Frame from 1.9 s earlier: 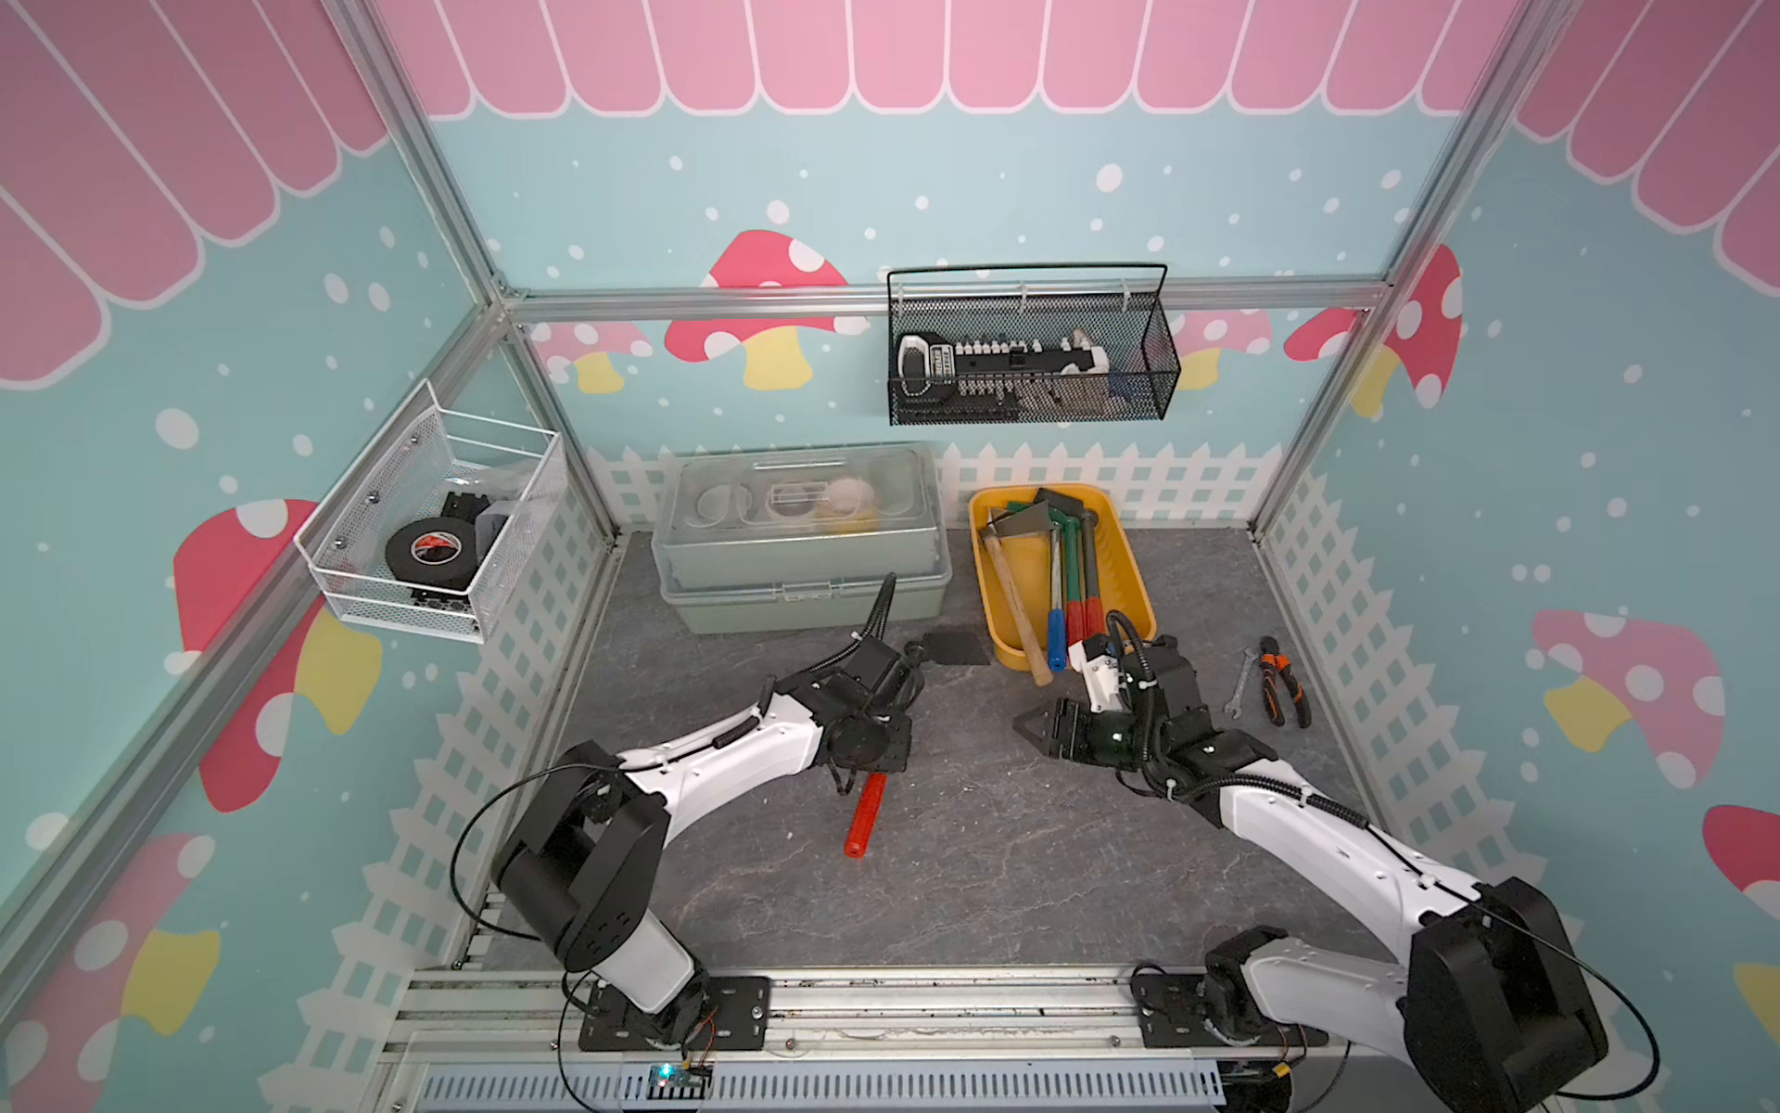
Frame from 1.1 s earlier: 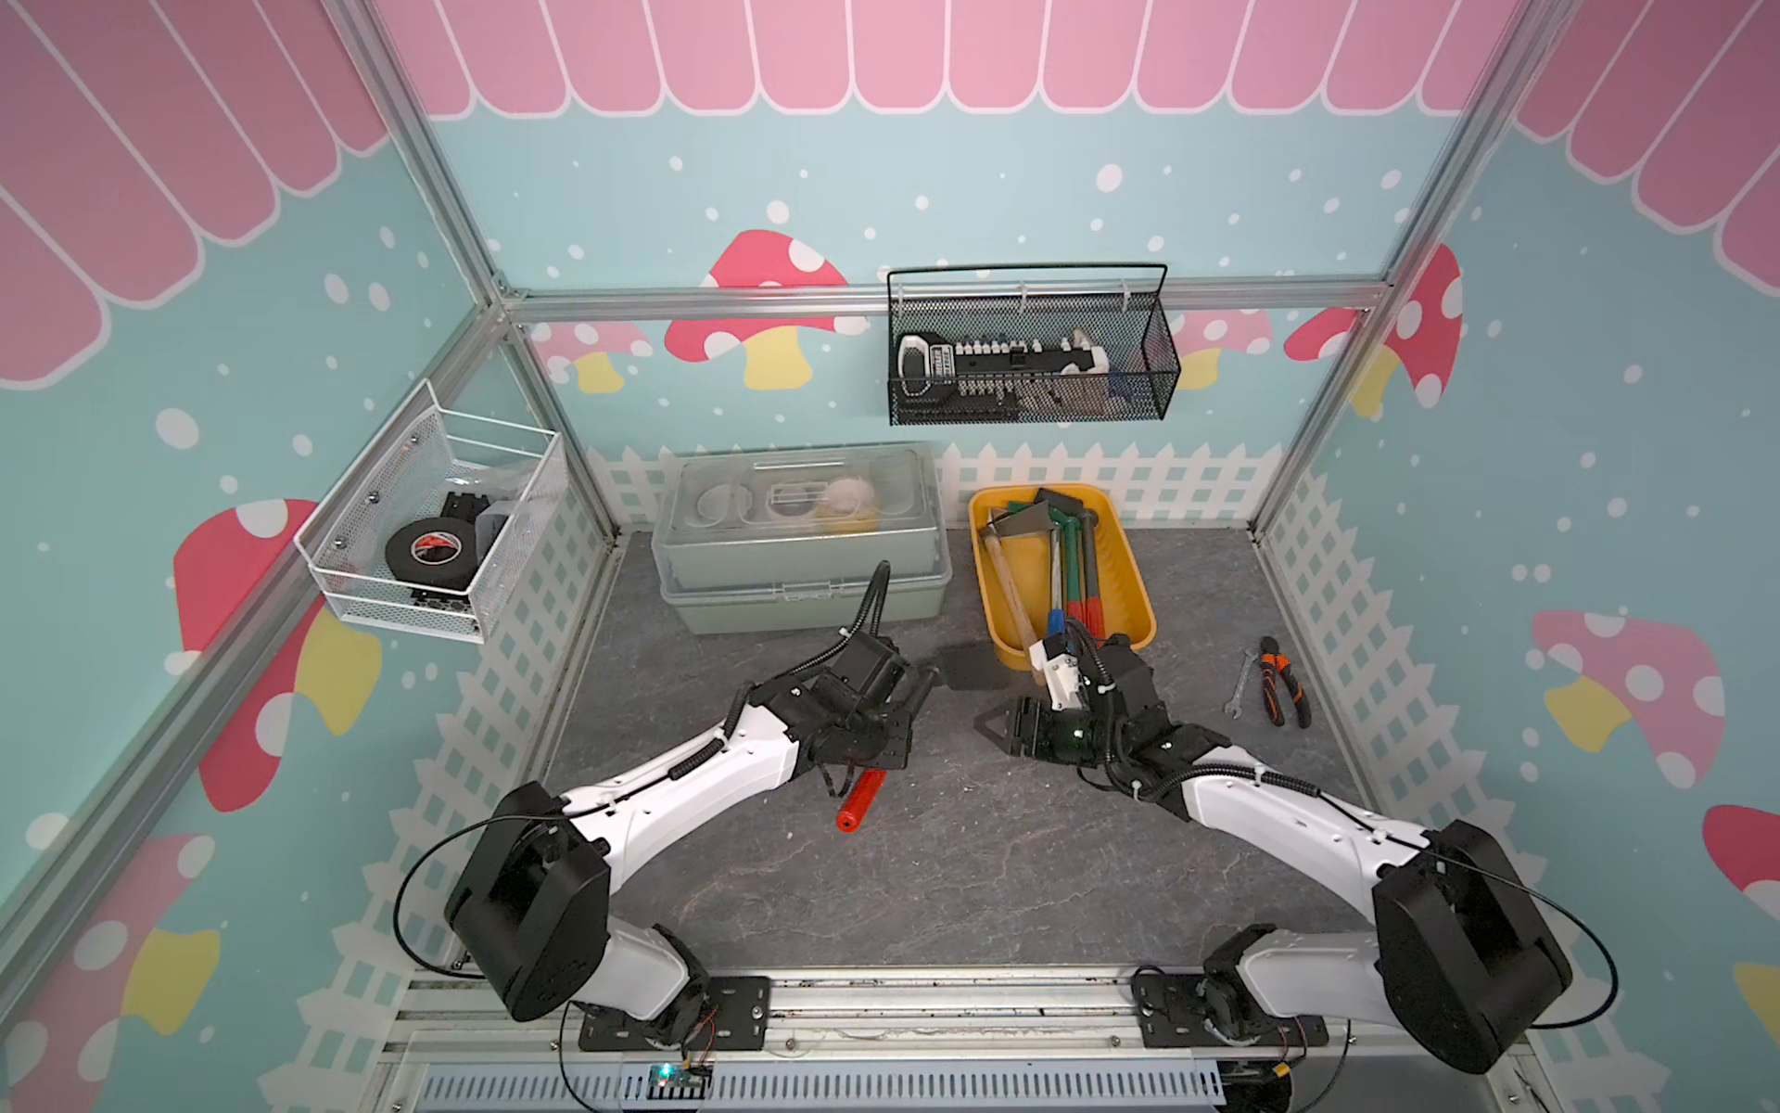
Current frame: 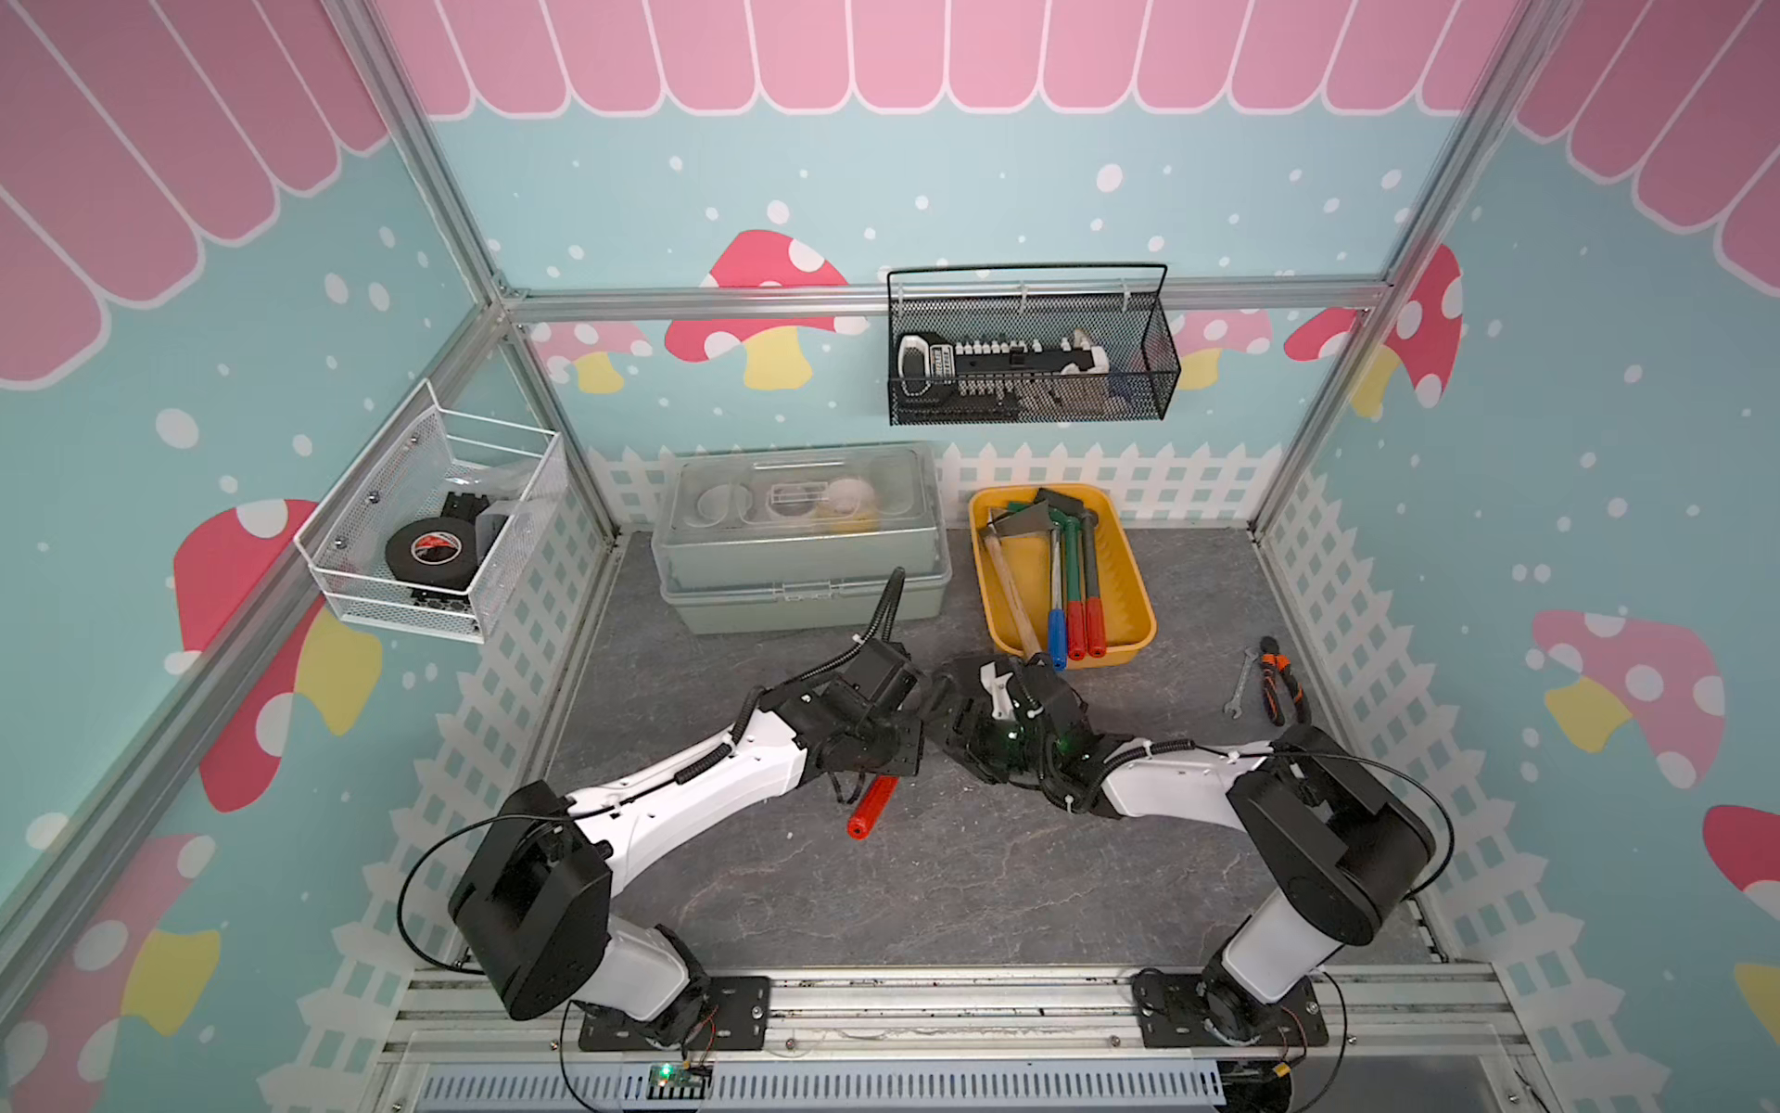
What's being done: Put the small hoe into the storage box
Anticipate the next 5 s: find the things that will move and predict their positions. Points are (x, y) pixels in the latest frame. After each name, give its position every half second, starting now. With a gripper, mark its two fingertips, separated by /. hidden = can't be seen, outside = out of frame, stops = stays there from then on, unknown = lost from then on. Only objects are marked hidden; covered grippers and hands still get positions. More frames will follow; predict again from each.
small hoe with red handle: (915, 732) (922, 738) (931, 748) (937, 754) (940, 751) (943, 751) (940, 741) (939, 736) (937, 730) (963, 693) (998, 650)
robot's left gripper: (902, 749)/(915, 751) (918, 758)/(931, 760) (919, 767)/(932, 769) (919, 779)/(941, 782) (923, 803)/(952, 807) (932, 806)/(948, 808) (930, 789)/(946, 790) (929, 774)/(945, 775) (920, 767)/(936, 768) (932, 732)/(948, 732) (977, 691)/(993, 691)
robot's right gripper: (918, 724)/(943, 747) (906, 717)/(925, 739) (913, 721)/(921, 732) (916, 726)/(923, 734) (923, 721)/(931, 729) (925, 720)/(932, 728) (921, 712)/(936, 726) (925, 706)/(945, 721) (929, 694)/(953, 708) (980, 677)/(1017, 689) (1068, 667)/(1112, 687)

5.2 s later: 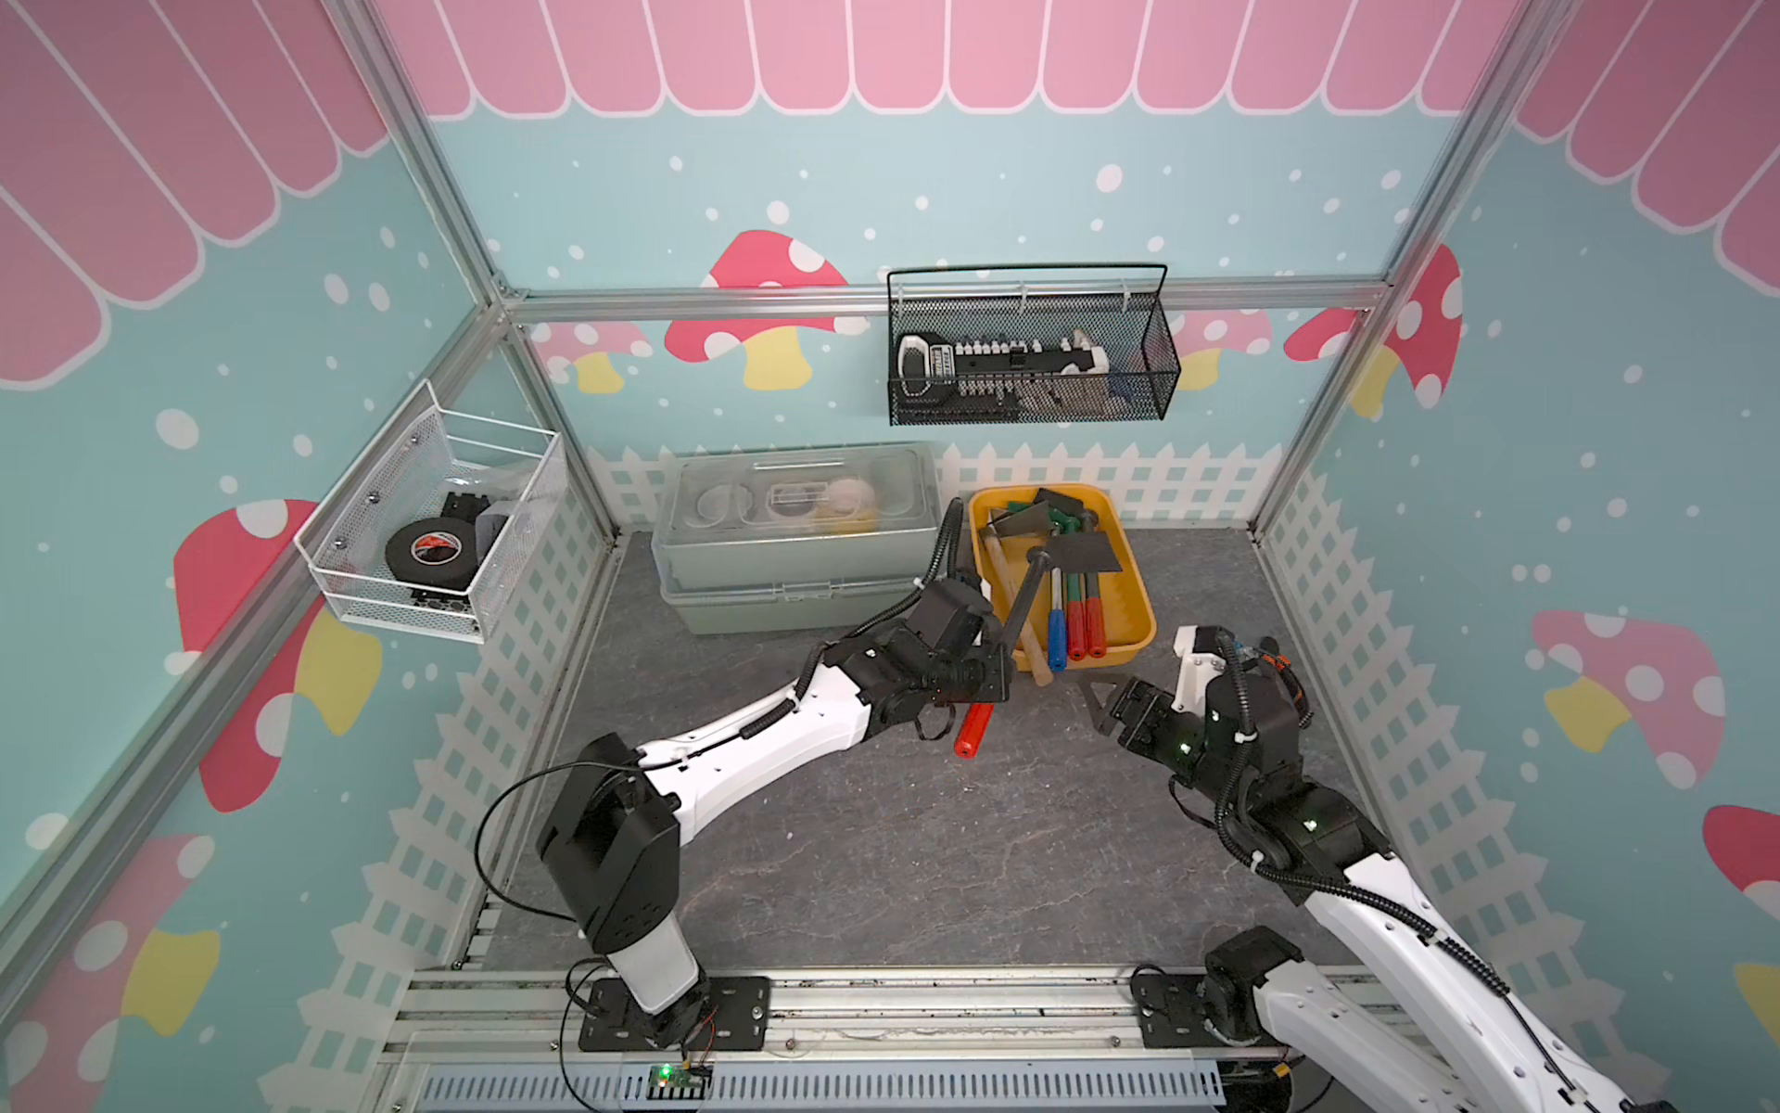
small hoe with red handle: (1021, 626) (1049, 587) (1051, 576) (1048, 570) (1037, 567) stops
robot's left gripper: (998, 668)/(1014, 668) (1029, 630)/(1044, 628) (1035, 621)/(1049, 618) (1033, 615)/(1046, 612) (1018, 609)/(1031, 605) (1013, 610)/(1026, 606) (1015, 606)/(1028, 601) (1014, 603)/(1027, 598) (1016, 593)/(1035, 585) (1014, 605)/(1035, 597) (962, 596)/(1005, 589)
robot's right gripper: (1084, 677)/(1129, 698) (1093, 686)/(1140, 707) (1093, 687)/(1140, 708) (1092, 688)/(1139, 709) (1092, 691)/(1138, 712) (1092, 693)/(1138, 714) (1092, 694)/(1137, 715) (1091, 695)/(1136, 716) (1091, 698)/(1136, 719) (1093, 701)/(1144, 720) (1115, 688)/(1188, 698)

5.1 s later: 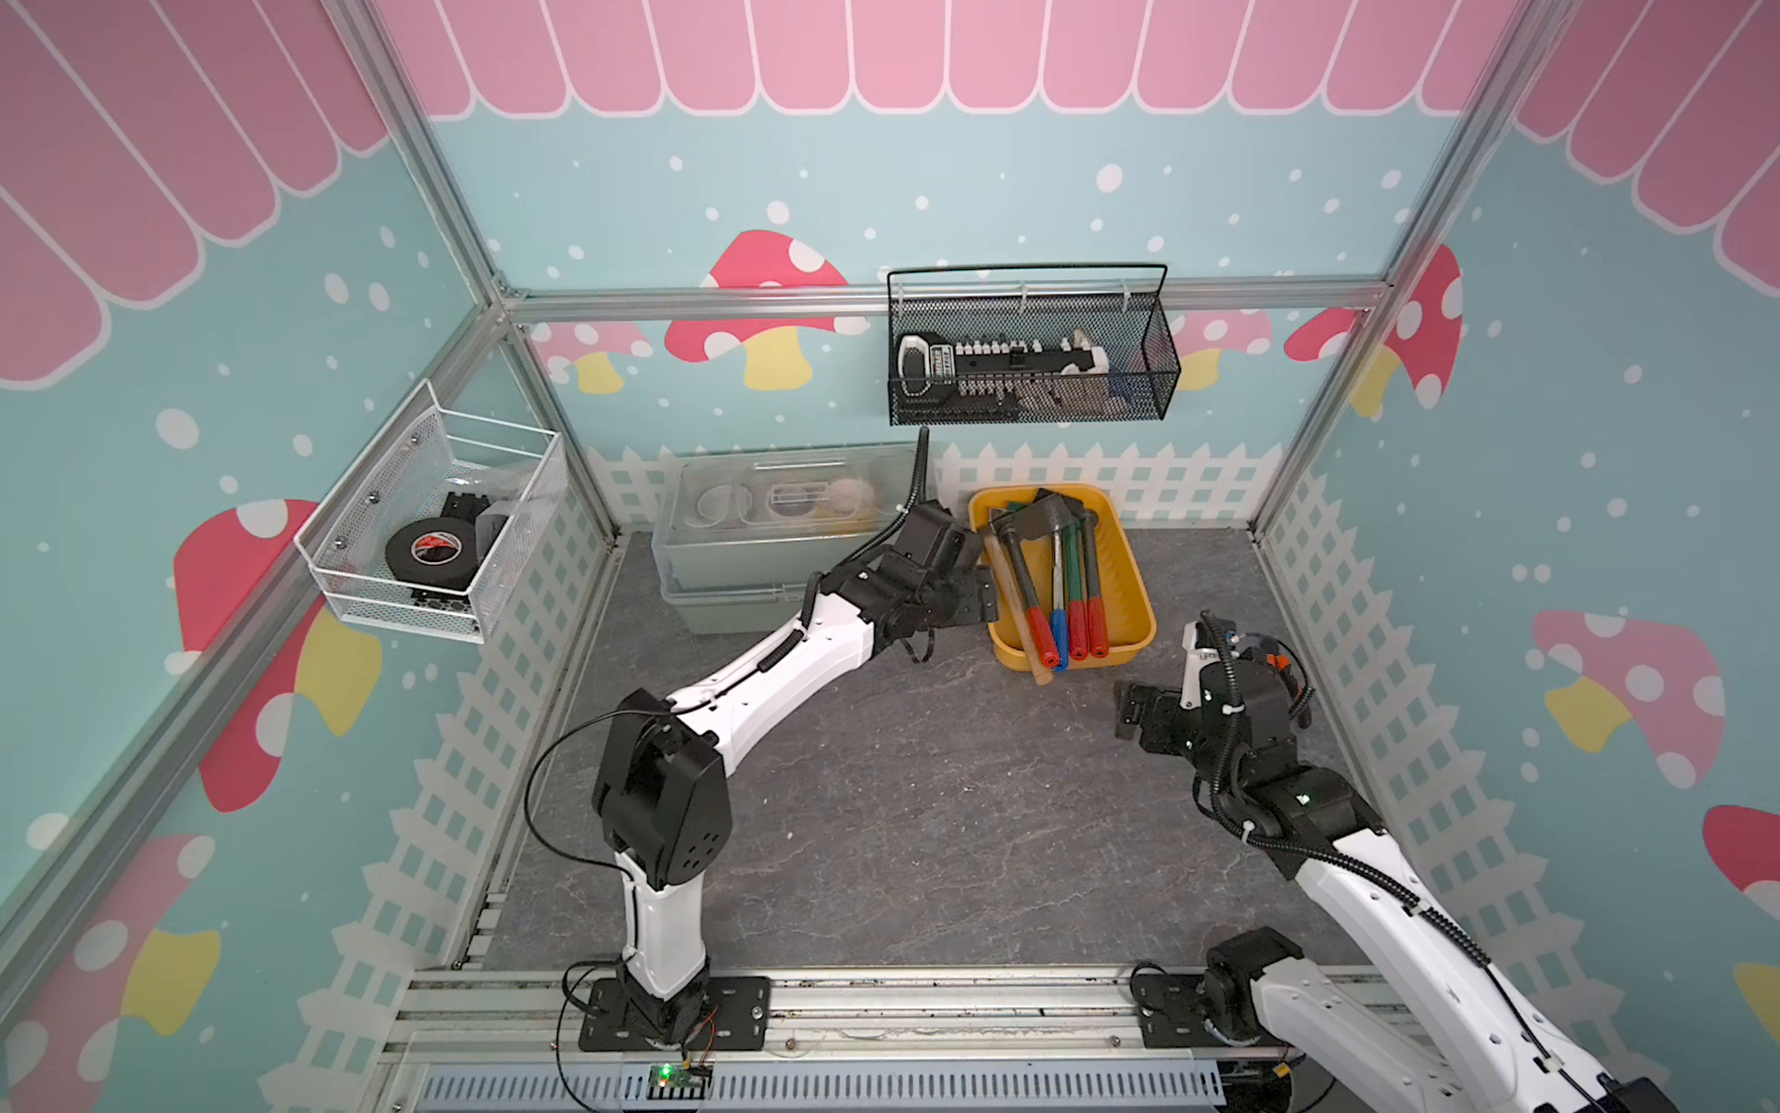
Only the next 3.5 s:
robot's left gripper: (936, 600)/(993, 593) (780, 621)/(848, 616) (674, 669)/(742, 659) stops
robot's right gripper: (1118, 685)/(1193, 694) (1146, 679)/(1228, 680) (1167, 676)/(1248, 680) (1188, 675)/(1264, 683) (1168, 679)/(1242, 687) stops

